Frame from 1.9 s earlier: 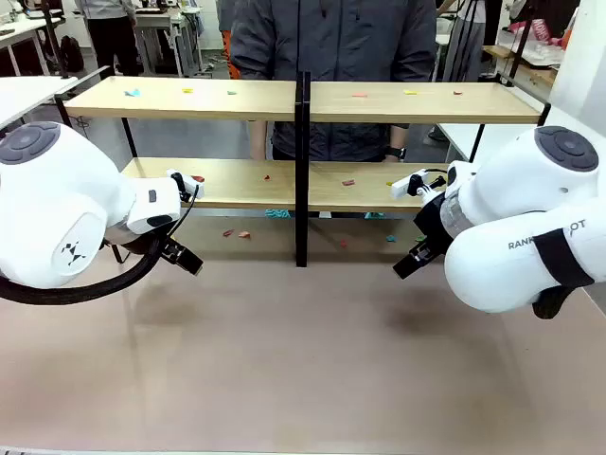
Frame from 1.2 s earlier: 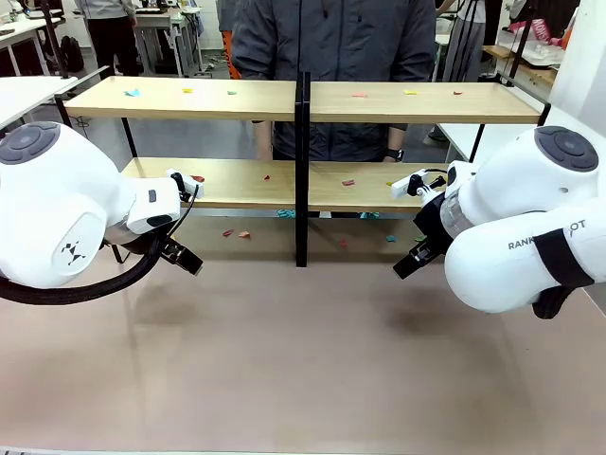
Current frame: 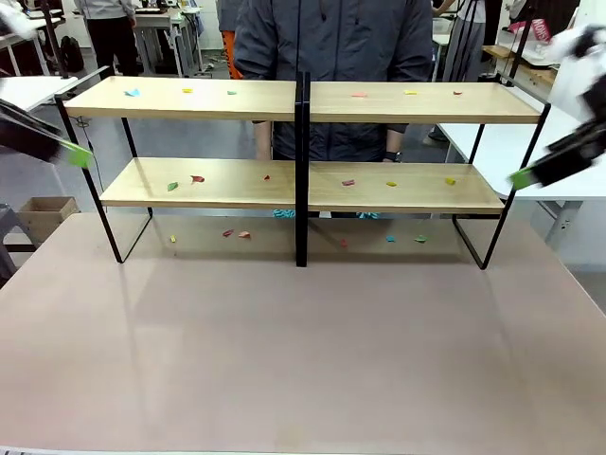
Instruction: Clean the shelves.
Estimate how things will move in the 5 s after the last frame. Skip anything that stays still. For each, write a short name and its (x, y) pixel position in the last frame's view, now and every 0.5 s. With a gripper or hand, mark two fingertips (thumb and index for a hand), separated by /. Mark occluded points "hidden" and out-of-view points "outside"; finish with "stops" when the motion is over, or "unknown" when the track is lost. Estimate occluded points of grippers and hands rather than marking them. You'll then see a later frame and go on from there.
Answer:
turquoise microfiber duster: (368, 204) (365, 204) (365, 188) (368, 110) (371, 33) (391, 11) (412, 13) (420, 18) (425, 22) stops
hand on the right: (373, 191)/(377, 204) (371, 191)/(375, 204) (361, 173)/(361, 188) (365, 100)/(358, 115) (369, 28)/(355, 43) (381, 4)/(372, 15) (385, 19)/(397, 17) (386, 26)/(405, 23) (387, 29)/(407, 28) stops
robot's left gripper: (85, 166)/(58, 142) outside outside outside stops
robot's right gripper: (544, 155)/(508, 180) outside outside outside outside outside outside outside outside outside/(591, 20) (484, 51)/outside

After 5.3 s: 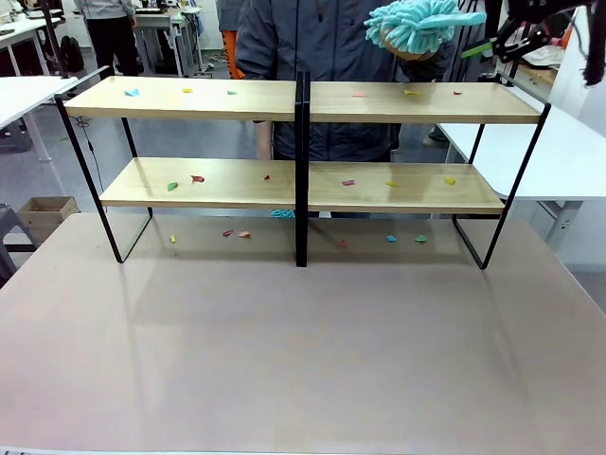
turquoise microfiber duster: (421, 26) (423, 26) (425, 27) (427, 27) (431, 27) (509, 25) hidden hidden hidden hidden hidden
turquoise microfiber duster: (285, 205) (285, 205) (285, 205) (287, 205) (293, 205) (303, 205) hidden hidden (305, 206) (341, 175) (344, 138)
hand on the left: (276, 192)/(270, 203) (276, 192)/(271, 203) (277, 192)/(271, 203) (280, 192)/(274, 203) (287, 192)/(281, 203) (295, 192)/(290, 203) (294, 196)/(288, 207) (288, 204)/(281, 215) (291, 202)/(285, 215) (324, 170)/(318, 184) (324, 117)/(319, 129)
hand on the right: (383, 31)/(405, 33) (384, 32)/(407, 34) (386, 34)/(408, 36) (386, 30)/(408, 37) (380, 46)/(390, 57) (396, 138)/(399, 150) (399, 196)/(404, 209) (382, 205)/(388, 218) (386, 197)/(390, 209) (377, 165)/(375, 178) (352, 144)/(348, 157)
robot's right gripper: (456, 53)/outside (440, 57)/outside (431, 37)/(428, 21) (435, 38)/(432, 24) (436, 47)/(433, 40) (573, 40)/(571, 32) outside outside outside stops

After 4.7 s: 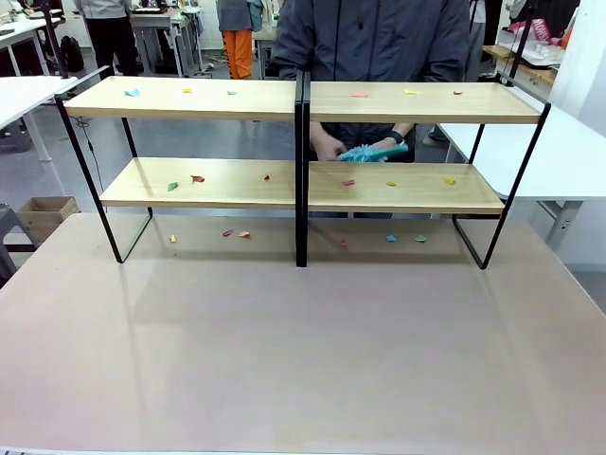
turquoise microfiber duster: hidden hidden hidden (540, 290) (492, 295) (429, 305) (374, 286) (324, 252) (271, 220) (253, 198) (259, 192)
turquoise microfiber duster: (365, 155) (331, 127) (290, 94) (260, 62) (279, 38) (271, 46) (224, 53) (172, 52) (133, 49) (127, 53) (124, 24)
light blue paper scrap: (133, 93) (133, 93) (133, 93) (133, 93) (133, 93) (133, 93) (133, 93) (127, 150) (117, 245) (112, 274) (112, 276)
yellow paper scrap: (187, 91) (187, 91) (187, 91) (187, 91) (187, 91) (187, 91) hidden hidden hidden hidden (122, 138)
small green paper scrap: (231, 93) (231, 93) (231, 93) (231, 93) (231, 93) (231, 93) hidden hidden hidden (98, 218) (98, 218)
hand on the left: (345, 150)/(338, 164) (311, 94)/(306, 106) (270, 53)/(269, 64) (241, 20)/(243, 32) (261, 6)/(262, 19) (259, 10)/(260, 22) (230, 12)/(234, 24) (199, 14)/(198, 21) (176, 19)/(165, 16) (174, 27)/(156, 20) (173, 15)/(161, 13)
hand on the right: (370, 147)/(365, 160) (339, 141)/(338, 155) (334, 150)/(334, 164) (341, 162)/(342, 177) (370, 174)/(373, 187) (378, 178)/(381, 191) (379, 179)/(382, 192) outside outside outside outside
robot's right gripper: outside outside outside outside outside (457, 328)/(452, 332) (455, 330)/(451, 335) (340, 282)/(333, 284) (285, 276)/(276, 277) (267, 237)/(259, 237) (264, 224)/(256, 224)

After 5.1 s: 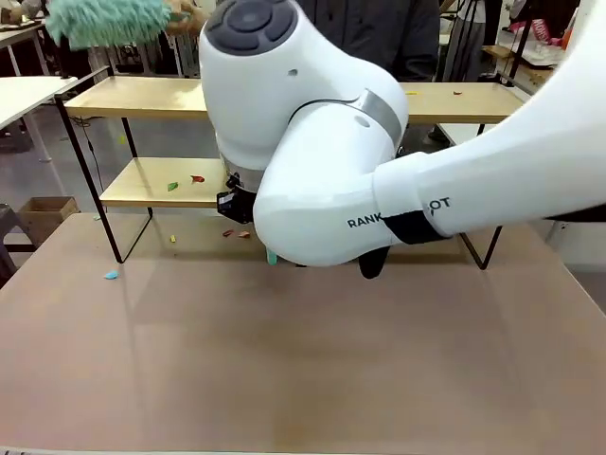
turquoise microfiber duster: (260, 191) (257, 189) (244, 189) (215, 191) (193, 213) (218, 241) (253, 246) (341, 254) (377, 248) (497, 239) (544, 254)
turquoise microfiber duster: (123, 17) hidden hidden hidden hidden hidden hidden hidden (367, 46) (322, 5) (325, 54)
yellow paper scrap: (122, 138) (132, 154) (137, 163) stops
green paper scrap: (172, 187) (172, 187) (172, 187) (172, 187) (150, 217) (119, 297) stops
red paper scrap: (197, 179) (197, 179) (197, 179) hidden (126, 257) (116, 291) stops
hand on the left: (173, 11)/(163, 11) outside outside outside outside outside (294, 189)/(288, 200) (327, 173)/(321, 184) (332, 33)/(325, 45) (319, 9)/(322, 19) (339, 14)/(336, 27)
hand on the right: outside outside outside outside (401, 203)/(406, 217) (401, 203)/(406, 217) (409, 188)/(413, 201) outside (418, 178)/(421, 191) (402, 178)/(405, 191) (411, 178)/(415, 191)
robot's right gripper: (268, 225)/(261, 226) (270, 225)/(264, 225) (253, 232)/(246, 232) (229, 234)/(222, 234) (198, 250)/(191, 251) (267, 255)/(261, 257) (314, 264)/(309, 265) (408, 274)/(404, 274) (440, 275)/(437, 275) (576, 288)/(576, 286) outside

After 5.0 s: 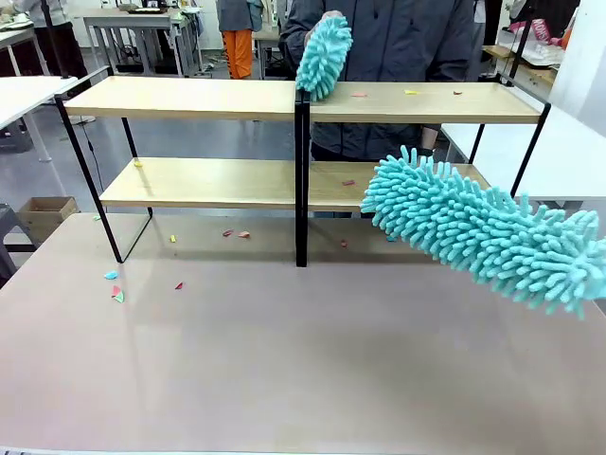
turquoise microfiber duster: (544, 254) (427, 248) (309, 241) (265, 234) (207, 201) (187, 190) (157, 175) (156, 175) (163, 173) (161, 165) (151, 169)
turquoise microfiber duster: (325, 54) hidden hidden (450, 57) hidden (459, 21) hidden (320, 204) (289, 204) (283, 204) (282, 204)
orange paper scrap: (359, 95) hidden hidden hidden hidden (472, 246) stops
yellow paper scrap: (410, 92) hidden hidden hidden (516, 132) hidden (454, 226) stops
hand on the left: (339, 14)/(336, 27) (374, 22)/(370, 35) (409, 30)/(404, 43) (436, 36)/(430, 51) outside (414, 36)/(410, 49) (356, 82)/(350, 93) outside outside outside outside
hand on the right: (411, 178)/(415, 191) outside outside outside outside outside outside outside outside (397, 202)/(402, 216) outside
robot's right gripper: outside outside (386, 297)/(381, 298) (324, 283)/(317, 285) (239, 236)/(233, 237) (209, 230)/(202, 230) (169, 212)/(162, 212) (160, 215)/(153, 215) (180, 214)/(174, 214) (189, 198)/(182, 199) (183, 204)/(176, 206)

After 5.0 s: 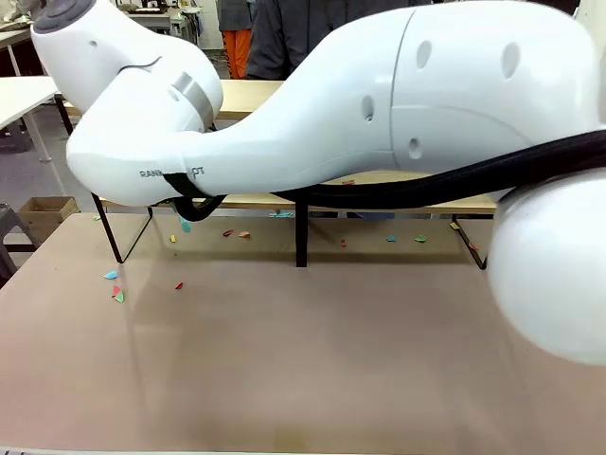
turquoise microfiber duster: (151, 169) (137, 159) (128, 155) (139, 157) (150, 158) (161, 159) (153, 155) hidden hidden (118, 180) (129, 174)
pink paper scrap: (348, 183) (348, 183) hidden hidden hidden hidden hidden hidden hidden hidden (472, 227)
hand on the left: outside (301, 89)/(295, 100) (324, 63)/(319, 75) outside outside outside outside outside outside outside outside
robot's right gripper: (183, 204)/(176, 206) (162, 197)/(156, 200) (152, 188)/(146, 190) (197, 172)/(191, 174) (218, 185)/(212, 188) (198, 196)/(192, 198) (182, 188)/(177, 192) (194, 195)/(189, 198) (181, 189)/(176, 193) (164, 200)/(159, 204) (165, 198)/(160, 201)

